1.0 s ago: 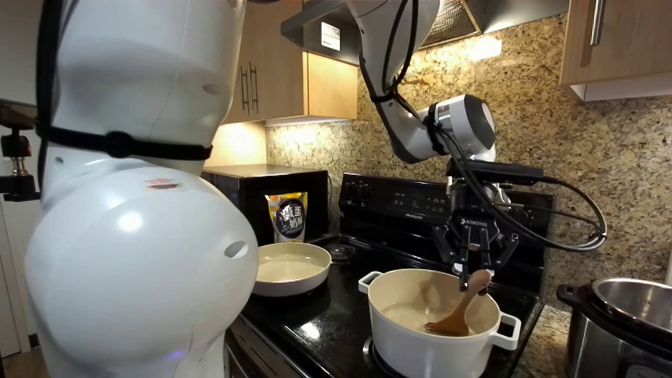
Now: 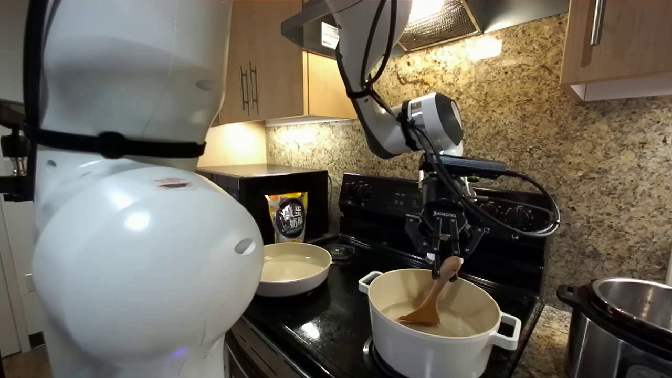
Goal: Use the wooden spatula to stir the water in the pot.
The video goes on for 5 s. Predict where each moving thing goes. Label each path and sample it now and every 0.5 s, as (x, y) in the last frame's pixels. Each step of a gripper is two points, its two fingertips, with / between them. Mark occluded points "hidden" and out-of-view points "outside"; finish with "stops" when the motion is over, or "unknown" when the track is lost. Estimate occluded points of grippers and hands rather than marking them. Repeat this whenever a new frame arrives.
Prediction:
wooden spatula: (430, 297) (442, 301) (446, 311) (432, 306) (430, 303) (438, 305) (452, 313) (439, 310) (432, 305) (440, 304) (452, 312)
gripper: (454, 280)/(440, 278) (466, 290)/(451, 287) (469, 297)/(453, 293) (455, 292)/(439, 288) (448, 285)/(433, 282) (458, 291)/(444, 287) (477, 303)/(461, 299) (465, 303)/(449, 299) (449, 297)/(435, 294) (464, 298)/(450, 295) (471, 300)/(456, 297)

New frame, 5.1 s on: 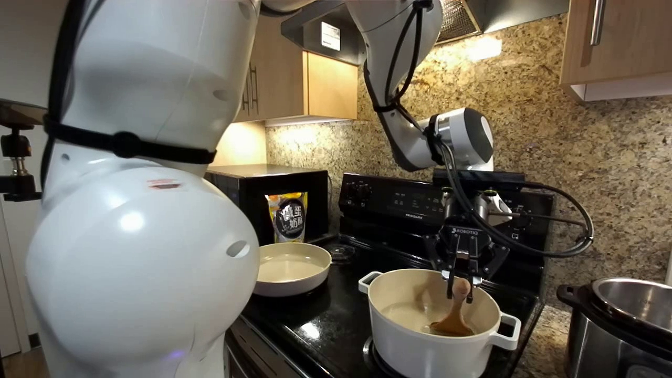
wooden spatula: (455, 314) (436, 306) (422, 301) (418, 306) (415, 312) (414, 316) stops
gripper: (470, 301)/(454, 298) (445, 287)/(430, 285) (433, 278)/(418, 276) (426, 297)/(412, 295) (419, 315)/(406, 312) (416, 323)/(403, 319) (418, 324)/(397, 318) (429, 321)/(390, 308) (432, 308)/(386, 293) (430, 291)/(385, 280) (451, 281)/(400, 279)

